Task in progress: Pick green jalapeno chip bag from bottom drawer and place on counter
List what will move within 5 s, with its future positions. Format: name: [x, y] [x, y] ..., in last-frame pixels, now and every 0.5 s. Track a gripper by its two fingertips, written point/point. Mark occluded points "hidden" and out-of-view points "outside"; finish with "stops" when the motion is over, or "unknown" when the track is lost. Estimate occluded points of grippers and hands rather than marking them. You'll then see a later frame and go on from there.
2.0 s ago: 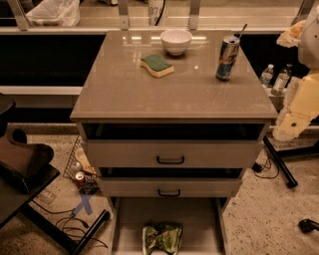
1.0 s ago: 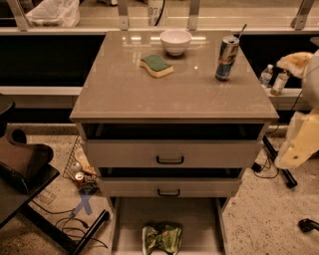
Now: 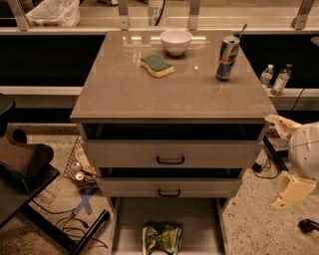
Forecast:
robot gripper: [266, 118]/[273, 207] [258, 128]/[265, 215] [235, 158]/[239, 239] [223, 179]/[222, 247] [211, 199]/[205, 253] [207, 199]/[199, 253] [202, 199]/[193, 252] [196, 203]/[187, 250] [193, 211]/[185, 253] [185, 213]/[177, 253] [176, 214]/[169, 253]

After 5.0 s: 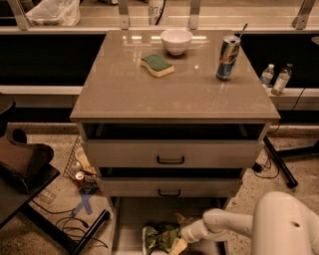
green jalapeno chip bag: [162, 240] [162, 241] [159, 246] [159, 246] [159, 246] [159, 245] [160, 239] [164, 222] [168, 206] [175, 190] [177, 172]
robot gripper: [176, 214]/[169, 253] [167, 220]/[164, 253] [161, 228]/[158, 252] [161, 230]/[158, 251] [160, 231]/[157, 250] [161, 231]/[158, 247] [162, 225]/[160, 242] [167, 208]/[163, 226] [171, 192]/[165, 210] [178, 178]/[171, 194] [180, 161]/[172, 177]

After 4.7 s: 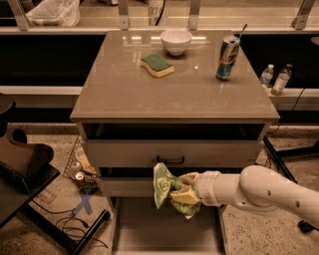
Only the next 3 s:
green jalapeno chip bag: [175, 190] [178, 163] [184, 128] [182, 97] [160, 81] [139, 86] [139, 87]
robot gripper: [178, 178]/[171, 194] [182, 152]/[172, 168] [187, 116]/[176, 131] [185, 85]/[173, 99] [165, 70]/[152, 84] [144, 77]/[131, 89] [144, 78]/[132, 90]

